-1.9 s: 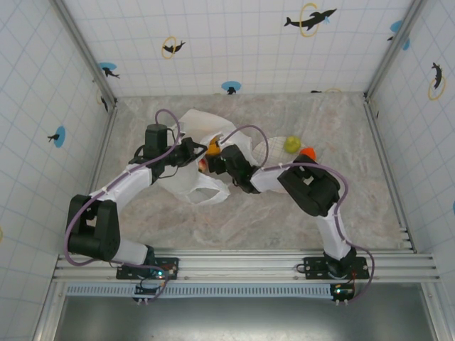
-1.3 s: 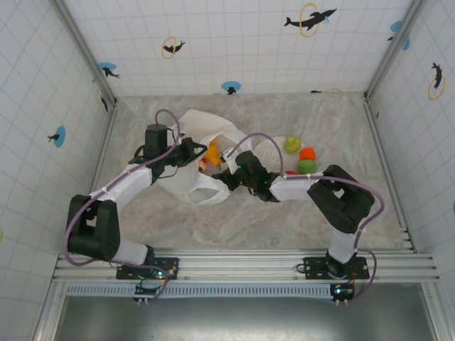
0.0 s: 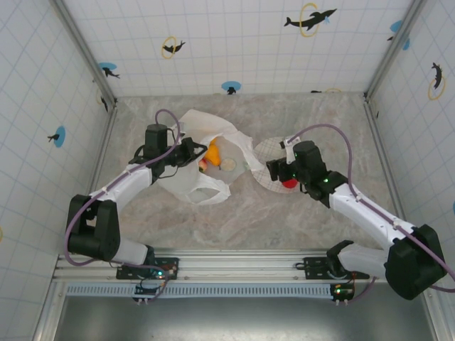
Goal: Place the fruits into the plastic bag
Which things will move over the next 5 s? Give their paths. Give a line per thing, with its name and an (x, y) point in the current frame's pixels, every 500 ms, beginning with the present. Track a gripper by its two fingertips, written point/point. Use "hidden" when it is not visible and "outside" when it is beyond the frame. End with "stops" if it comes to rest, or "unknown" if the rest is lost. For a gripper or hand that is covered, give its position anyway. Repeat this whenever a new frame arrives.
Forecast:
bright red round fruit: (290, 180) hidden hidden hidden (266, 157) (241, 164) (220, 167) (214, 162) (208, 162) (211, 164) (212, 165)
robot's right gripper: (267, 163)/(289, 156) (281, 177)/(303, 178) (280, 177)/(300, 181) (283, 175)/(296, 178) (270, 158)/(283, 157) (220, 164)/(231, 156) (218, 176)/(228, 168) (212, 166)/(223, 159) (201, 157)/(213, 152) (205, 161)/(221, 155) (214, 166)/(231, 156)

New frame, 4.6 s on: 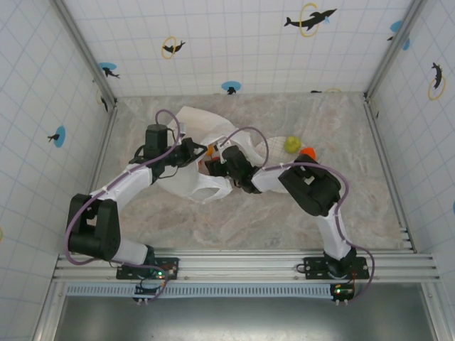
white plastic bag: (203, 155) (204, 155) (204, 155) (204, 155) (204, 155) (204, 155) (204, 155) (208, 156) (214, 158) (215, 155) (212, 154)
green lime: hidden (307, 168) (307, 168) (307, 168) hidden hidden hidden hidden hidden (284, 158) (248, 166)
robot's left gripper: (207, 149)/(207, 149) (207, 149)/(207, 149) (207, 149)/(207, 149) (207, 149)/(207, 149) (207, 149)/(207, 149) (207, 149)/(207, 149) (207, 149)/(207, 149) (212, 153)/(212, 153) (222, 156)/(222, 156) (222, 146)/(222, 146) (219, 141)/(219, 141)
robot's right gripper: (206, 162)/(222, 155) (217, 169)/(234, 158) (234, 172)/(250, 158) (261, 158)/(284, 148) (298, 156)/(325, 157) (298, 167)/(321, 169) (297, 170)/(317, 171) (298, 168)/(315, 169) (298, 166)/(314, 166) (281, 162)/(297, 159) (242, 167)/(254, 158)

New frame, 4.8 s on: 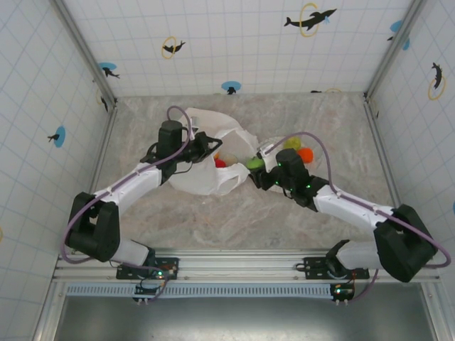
white plastic bag: (213, 153) (210, 155) (208, 157) stops
green lime: (255, 166) (237, 166) (223, 166) (215, 164) (209, 162) (211, 171) (218, 187) (218, 191) (214, 194) (212, 194) (205, 189)
robot's left gripper: (221, 143)/(221, 143) (218, 142)/(218, 142) (217, 150)/(217, 150) (210, 151)/(210, 151) (209, 152)/(209, 152) stops
robot's right gripper: (248, 170)/(261, 162) (230, 172)/(242, 162) (211, 173)/(221, 163) (200, 172)/(210, 164) (195, 164)/(207, 159) (192, 162)/(206, 156) (192, 163)/(208, 154) (210, 168)/(227, 158) (220, 193)/(236, 181) (226, 197)/(235, 189) (203, 184)/(211, 178)

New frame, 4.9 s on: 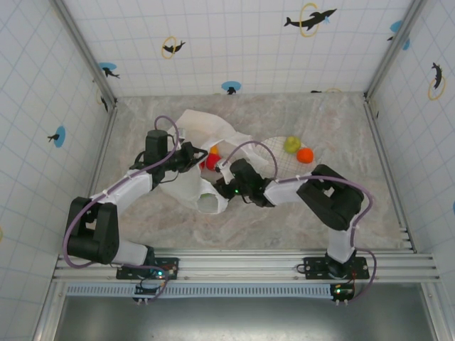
green lime: (206, 190) (200, 188) (196, 188) hidden hidden hidden hidden (205, 187) stops
robot's right gripper: (209, 189)/(217, 183) (206, 184)/(216, 178) (218, 187)/(232, 177) (218, 183)/(227, 176) (224, 180)/(224, 180) (232, 183)/(235, 181) (235, 192)/(246, 189) (241, 185)/(252, 187) (225, 191)/(233, 197) (214, 194)/(220, 200) (212, 195)/(213, 197)

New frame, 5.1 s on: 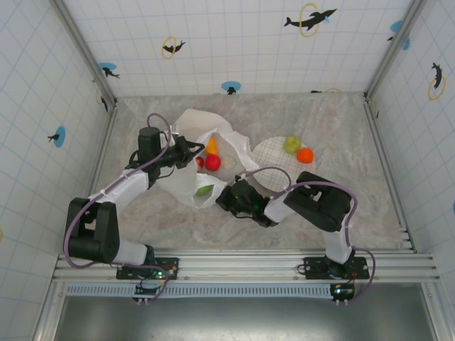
white plastic bag: (205, 157) (200, 152) (196, 147) (198, 150) (202, 156) (204, 159) (204, 161) (205, 162) (209, 164) (212, 164) (215, 165)
green lime: (203, 188) (193, 177) (182, 166) hidden hidden hidden hidden hidden hidden hidden hidden
yellow-orange pear: (211, 148) (210, 145) (209, 141) (209, 142) (208, 145) hidden hidden hidden (222, 154) (223, 155) (225, 155)
robot's left gripper: (204, 147)/(204, 147) (194, 140)/(194, 140) (186, 121)/(186, 121) (182, 115)/(182, 115) (184, 130)/(184, 130) (191, 134)/(191, 134) (196, 138)/(196, 138) (196, 138)/(196, 138) (208, 150)/(208, 150) (213, 156)/(213, 156) (215, 152)/(215, 152)
robot's right gripper: (213, 195)/(213, 196) (210, 176)/(210, 176) (204, 160)/(204, 160) (215, 157)/(215, 157) (229, 178)/(239, 175) (239, 172)/(252, 166) (236, 179)/(250, 169) (233, 181)/(243, 172) (257, 144)/(257, 144) (253, 143)/(260, 143) (258, 145)/(277, 140)

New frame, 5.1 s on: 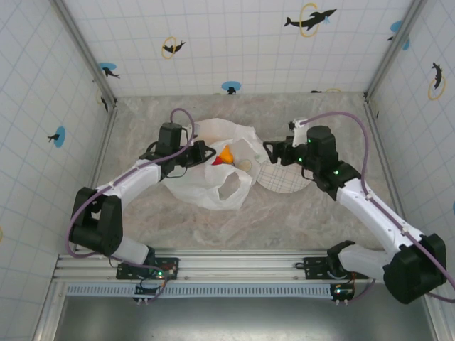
orange tangerine: hidden hidden hidden hidden hidden (286, 144) (243, 157) (230, 162) (212, 155) hidden hidden
robot's left gripper: (215, 152)/(215, 152) (214, 153)/(214, 153) (212, 152)/(212, 152) (212, 151)/(212, 151) (212, 152)/(212, 152) (212, 153)/(212, 153) (212, 153)/(212, 153) (214, 152)/(214, 152) (205, 143)/(205, 143) (198, 140)/(198, 140) (196, 140)/(196, 140)
robot's right gripper: (264, 144)/(285, 139) (297, 155)/(321, 155) (294, 154)/(316, 153) (297, 156)/(314, 155) (301, 154)/(315, 154) (277, 144)/(291, 139) (240, 162)/(250, 154) (227, 172)/(237, 165) (206, 158)/(216, 154) (191, 158)/(205, 152) (202, 160)/(218, 150)

